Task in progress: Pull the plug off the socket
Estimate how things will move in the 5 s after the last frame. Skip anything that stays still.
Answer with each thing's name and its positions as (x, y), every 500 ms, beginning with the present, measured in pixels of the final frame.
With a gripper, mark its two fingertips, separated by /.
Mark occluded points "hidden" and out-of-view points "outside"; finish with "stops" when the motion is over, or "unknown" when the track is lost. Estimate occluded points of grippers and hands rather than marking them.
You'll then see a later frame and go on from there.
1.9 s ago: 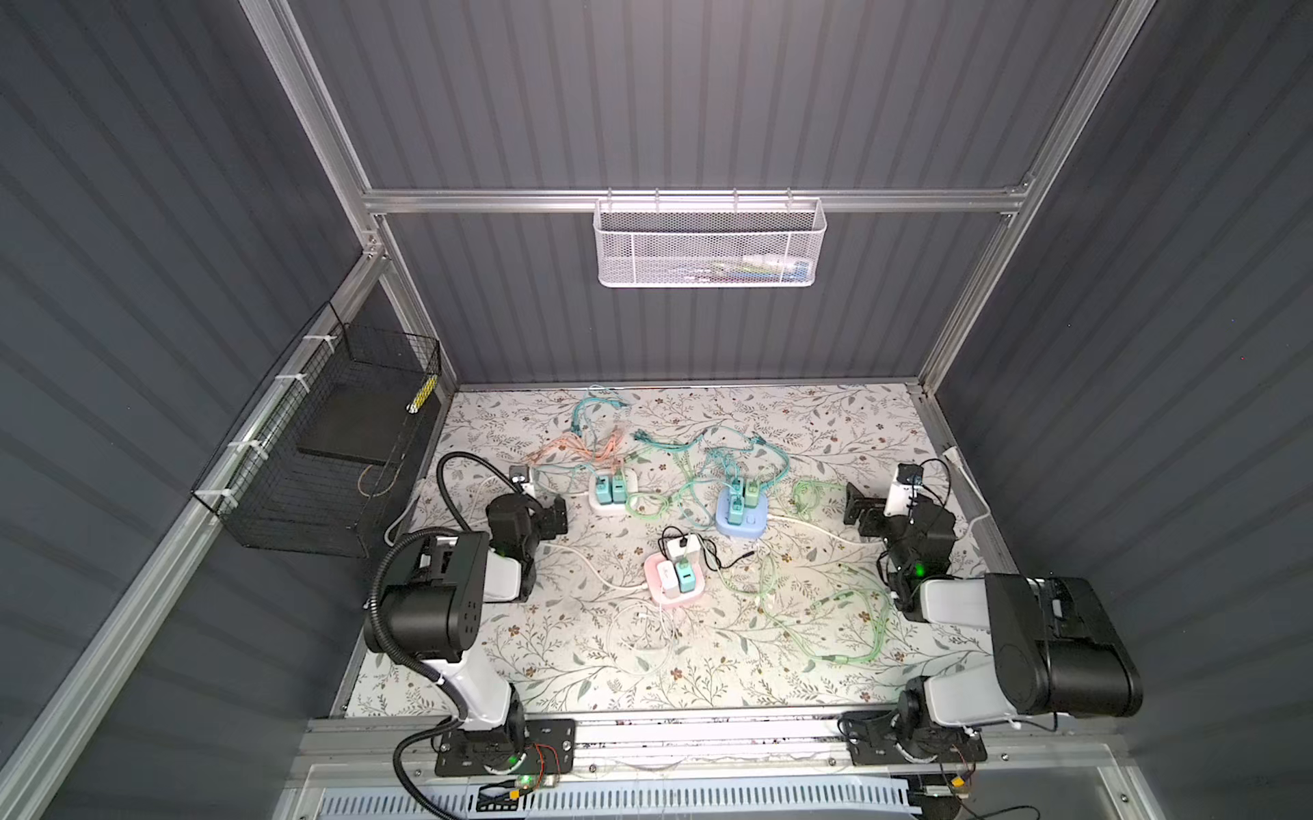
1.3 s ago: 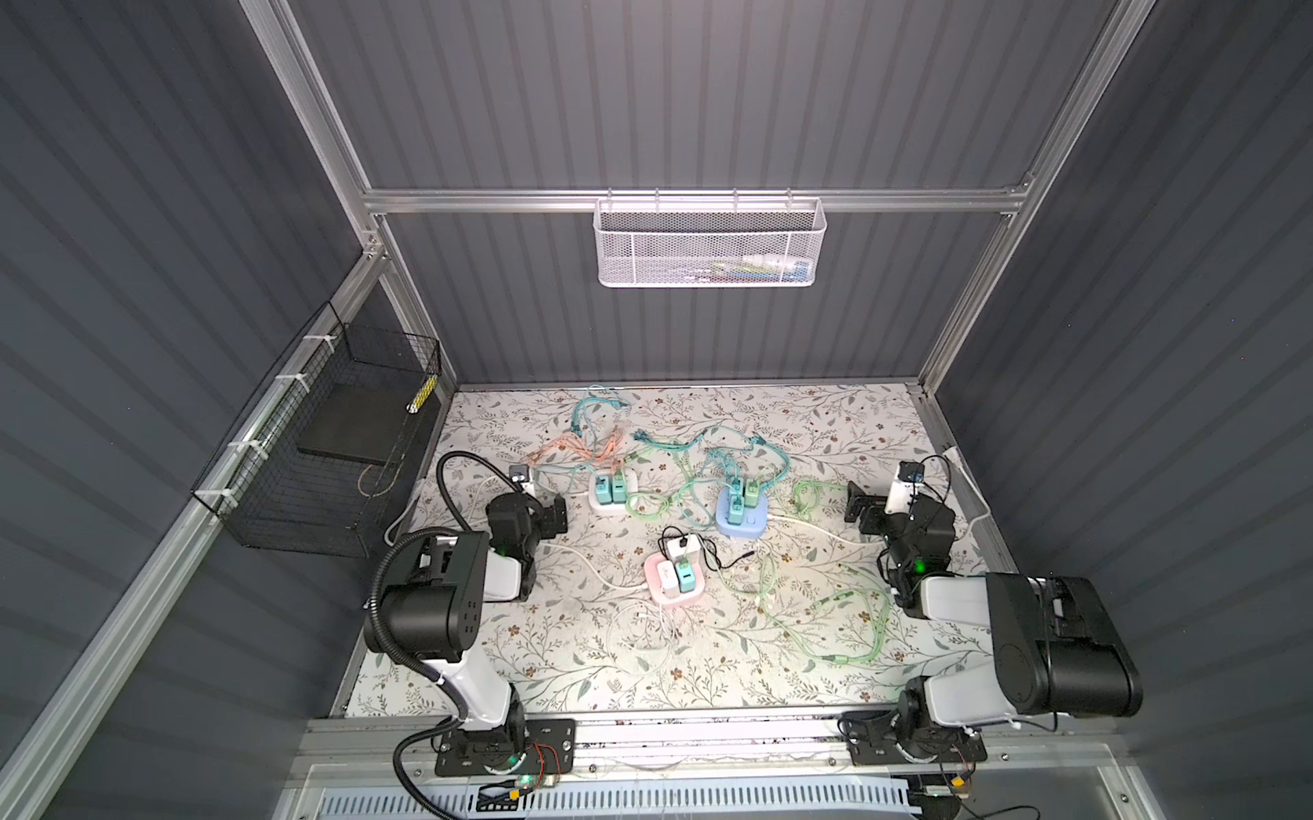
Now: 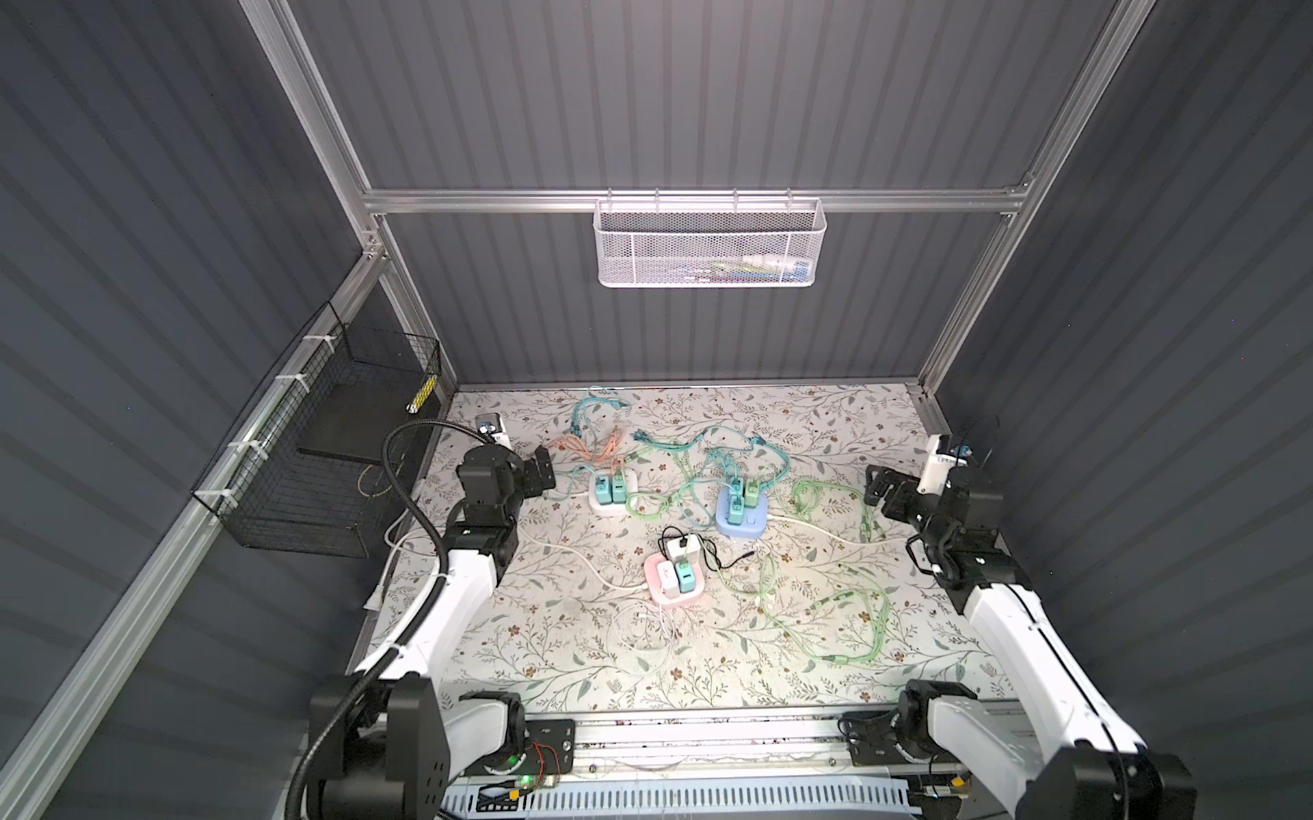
pink power socket: (675, 578) (675, 578) (675, 578) (675, 578) (676, 578) (678, 578) (680, 578) (695, 580) (710, 578) stops
small white plug: (667, 576) (667, 576) (667, 576) (667, 576) hidden hidden hidden hidden hidden (708, 576) (710, 576)
teal plug: (685, 576) (685, 576) (685, 576) (685, 576) (687, 576) (688, 576) (690, 576) (705, 576) (722, 572) stops
white charger with black cable: (683, 547) (683, 547) (683, 547) (683, 547) (685, 547) (687, 547) (690, 547) (707, 549) (724, 546) stops
robot's left gripper: (488, 458)/(542, 449) (512, 469)/(571, 469) (583, 504)/(634, 524) (641, 544)/(682, 578) (647, 567)/(682, 600) (652, 564)/(680, 596) (661, 566)/(681, 595) (681, 566)/(696, 588) (701, 567)/(718, 587) (686, 575)/(709, 603) (691, 569)/(713, 600)
robot's right gripper: (869, 468)/(918, 483) (805, 511)/(845, 515) (726, 573)/(761, 567) (710, 584)/(742, 580) (705, 585)/(729, 585) (708, 583)/(727, 583) (706, 582)/(727, 583) (713, 573)/(733, 576) (730, 574)/(750, 577) stops

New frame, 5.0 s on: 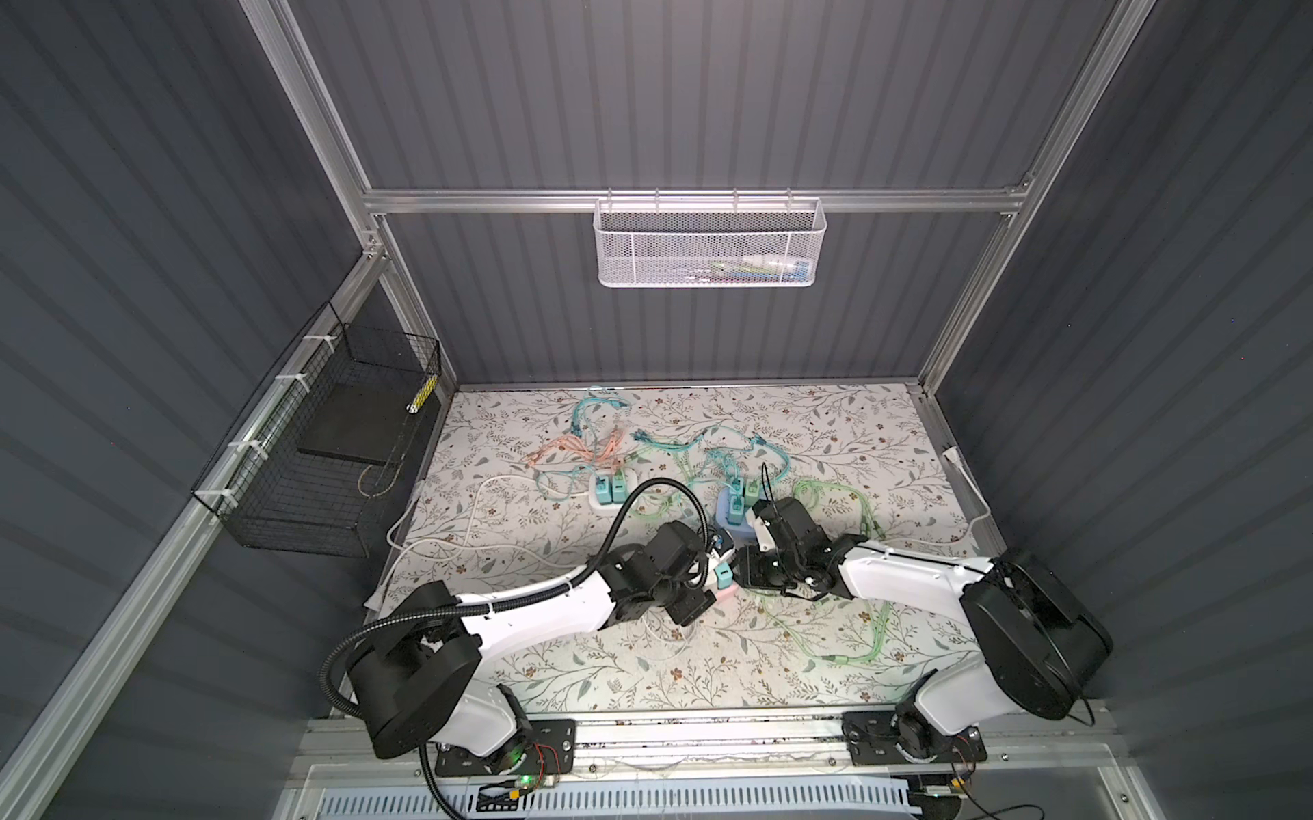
small white plug: (710, 576) (710, 576) (710, 574) (706, 574) (702, 574) (697, 574) (695, 572) (691, 569) (675, 568) (654, 567) (642, 564)
robot's left gripper: (691, 569)/(712, 600) (696, 571)/(715, 600) (700, 573)/(714, 595) (700, 574)/(713, 596) (695, 574)/(709, 595) (693, 575)/(707, 595) (697, 569)/(711, 589) (694, 570)/(708, 590) (667, 571)/(686, 587) (646, 566)/(667, 578) (630, 566)/(652, 573)

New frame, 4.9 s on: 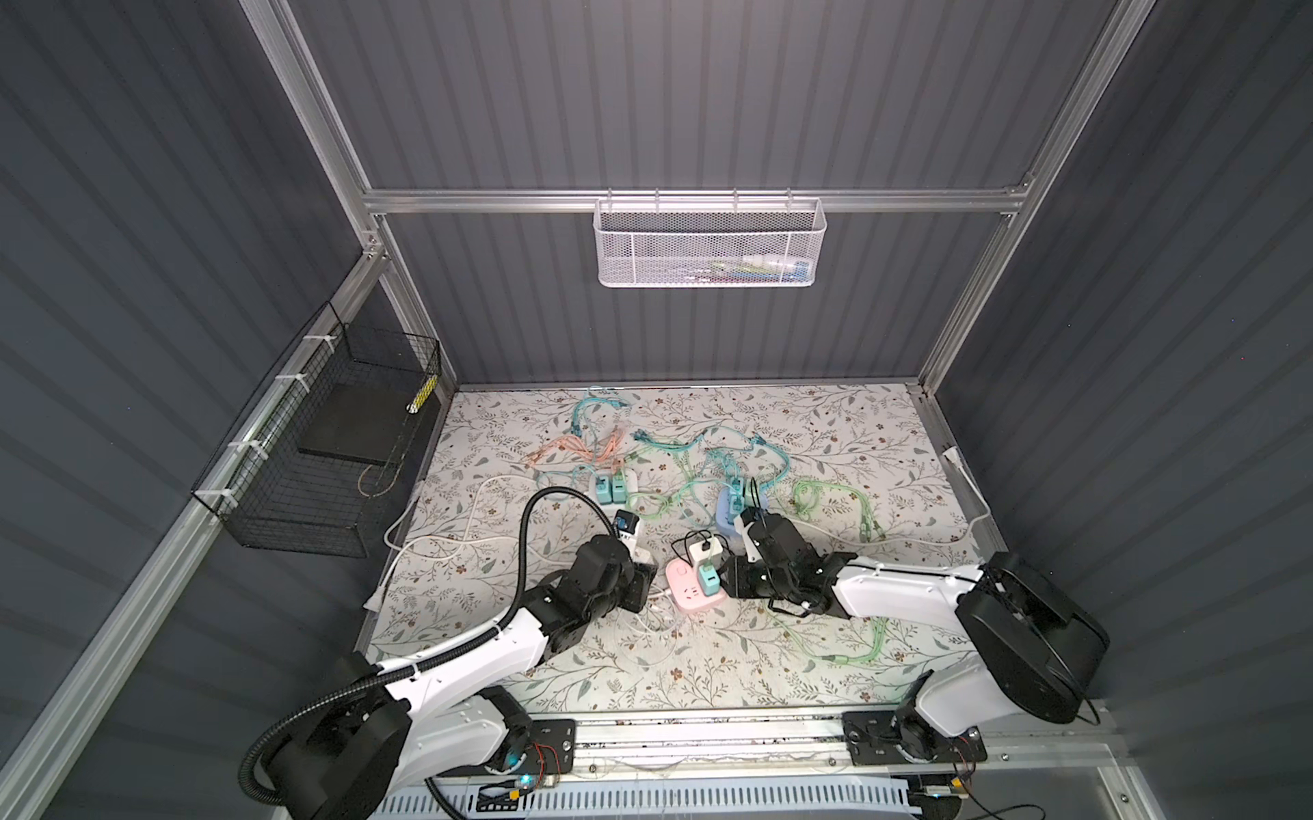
robot's left gripper: (632, 562)/(654, 570) (628, 567)/(651, 571) (623, 573)/(646, 577) (630, 569)/(653, 572) (628, 565)/(658, 569) (616, 566)/(661, 573) (615, 551)/(665, 558) (622, 554)/(672, 566) (629, 565)/(678, 580) stops
robot's right gripper: (717, 578)/(731, 578) (717, 578)/(731, 578) (717, 580)/(734, 579) (728, 583)/(751, 582) (737, 583)/(761, 582) (740, 588)/(764, 585) (735, 590)/(759, 585) (722, 593)/(750, 585) (700, 594)/(727, 584) stops

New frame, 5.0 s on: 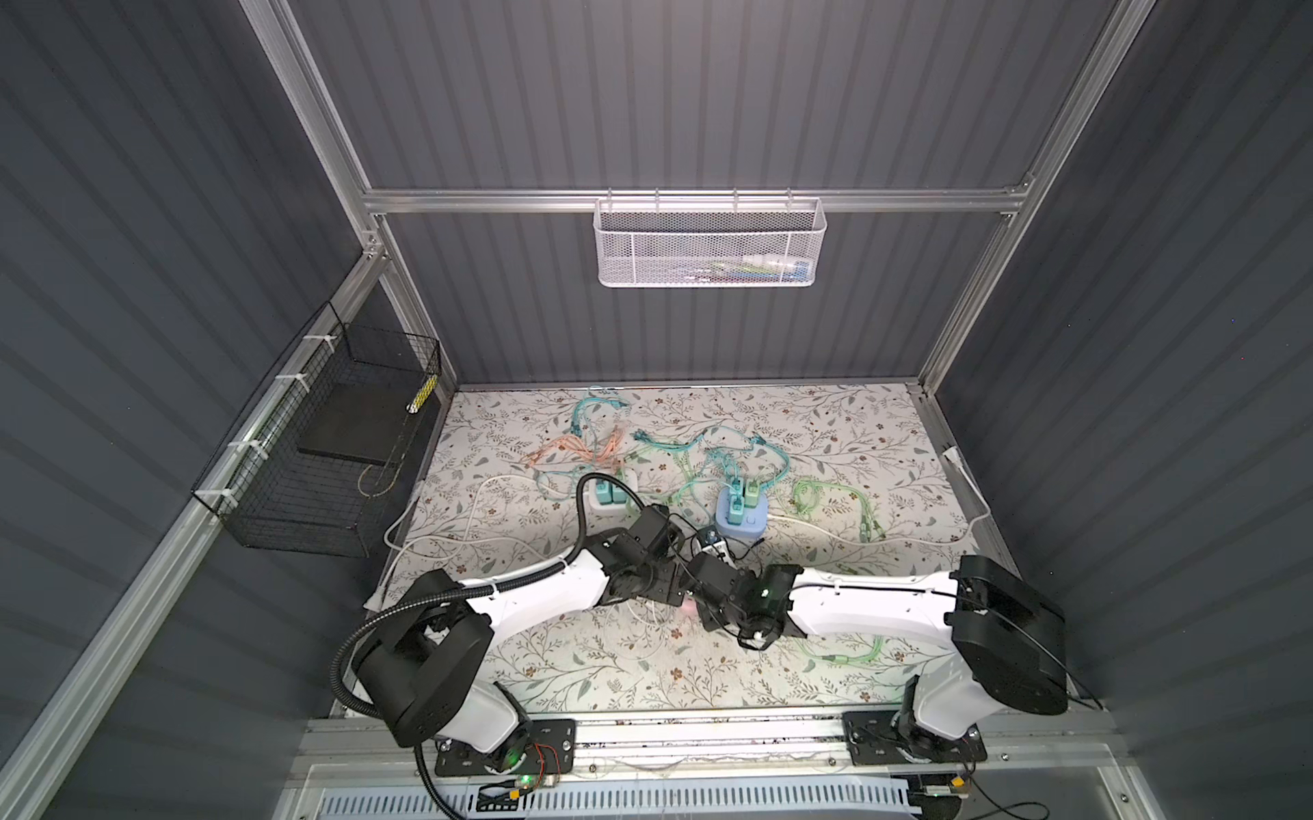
robot's right gripper: (703, 595)/(723, 587) (704, 592)/(719, 587) (704, 592)/(718, 587) (702, 590)/(717, 585) (703, 592)/(717, 588) (701, 593)/(716, 589) (700, 593)/(714, 588) (702, 593)/(716, 588) (703, 588)/(718, 584) (738, 602)/(752, 599) (763, 609)/(777, 610)

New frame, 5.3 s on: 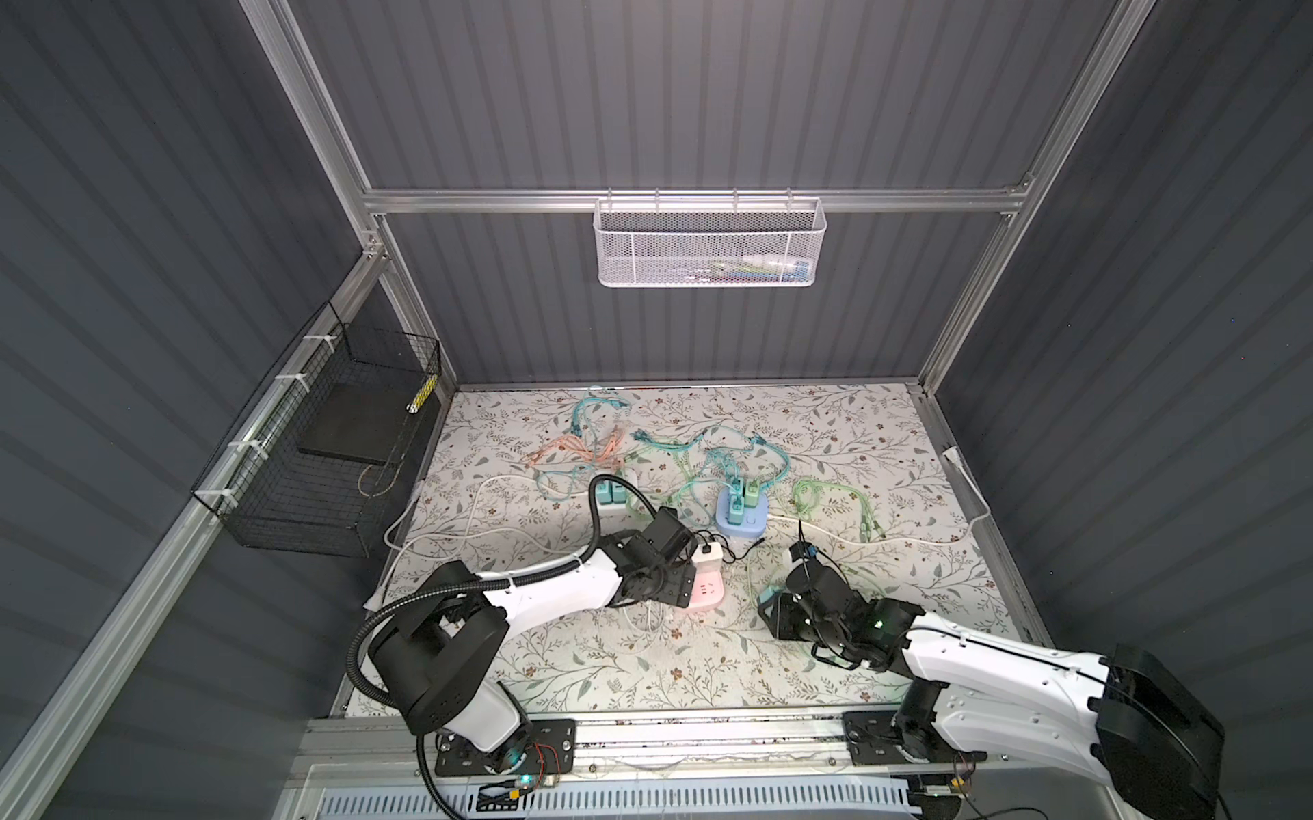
robot's right gripper: (762, 609)/(774, 610) (771, 608)/(799, 614) (761, 600)/(793, 601) (716, 586)/(753, 578) (686, 578)/(724, 568) (691, 569)/(723, 561) (692, 571)/(726, 561) (690, 563)/(726, 554) stops

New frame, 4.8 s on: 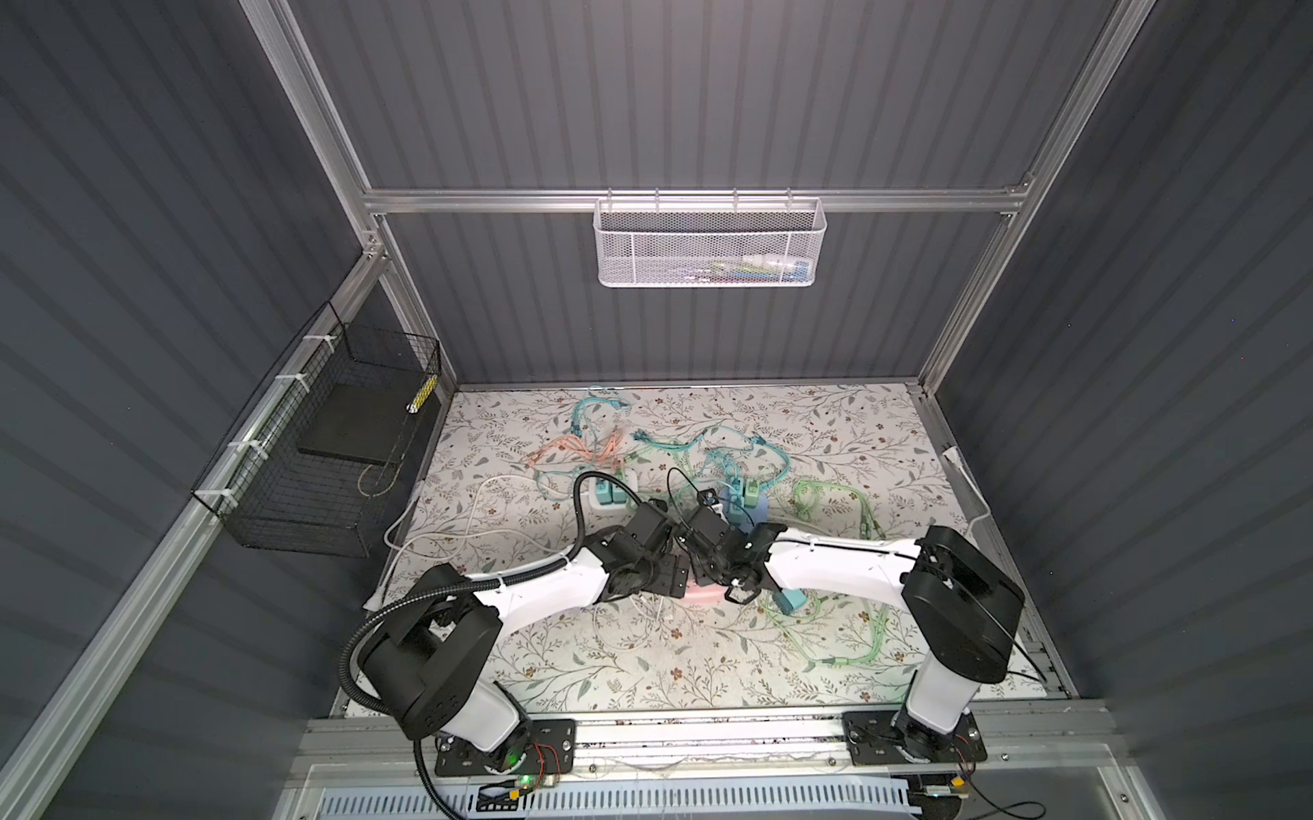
robot's left gripper: (641, 569)/(686, 579) (645, 570)/(689, 579) (650, 574)/(689, 582) (652, 575)/(689, 583) (656, 578)/(692, 585) (656, 577)/(692, 585) (649, 579)/(686, 587) (642, 581)/(679, 590) (628, 585)/(669, 596) (628, 566)/(674, 578) (619, 551)/(671, 563)
robot's right gripper: (696, 559)/(725, 551) (698, 557)/(727, 550) (699, 560)/(727, 553) (700, 562)/(728, 555) (701, 564)/(730, 557) (696, 562)/(724, 556) (702, 566)/(731, 559) (728, 569)/(757, 563) (733, 596)/(762, 589) (734, 612)/(763, 604) (730, 618)/(759, 609)

